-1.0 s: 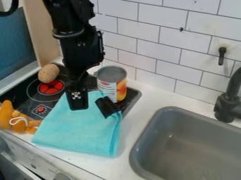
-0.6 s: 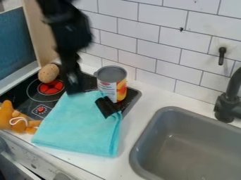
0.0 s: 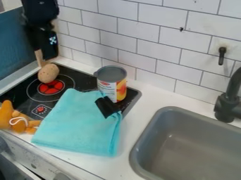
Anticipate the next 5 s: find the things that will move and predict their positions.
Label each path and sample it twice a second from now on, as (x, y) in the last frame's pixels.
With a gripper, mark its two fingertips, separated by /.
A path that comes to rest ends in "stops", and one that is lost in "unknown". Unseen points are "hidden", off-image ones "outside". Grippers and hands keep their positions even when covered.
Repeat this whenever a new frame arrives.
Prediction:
speckled tan potato: (49, 73) (49, 73) (49, 73) (47, 72) (49, 73) (25, 80) (0, 88) hidden hidden hidden (1, 103)
black robot gripper: (51, 58)/(35, 50) (55, 64)/(38, 56) (56, 70)/(37, 62) (57, 75)/(39, 68) (58, 79)/(43, 73) (36, 92)/(21, 83) (14, 104)/(0, 94) (9, 105)/(0, 96) (5, 106)/(0, 97) (4, 106)/(0, 97) (4, 83)/(0, 75)

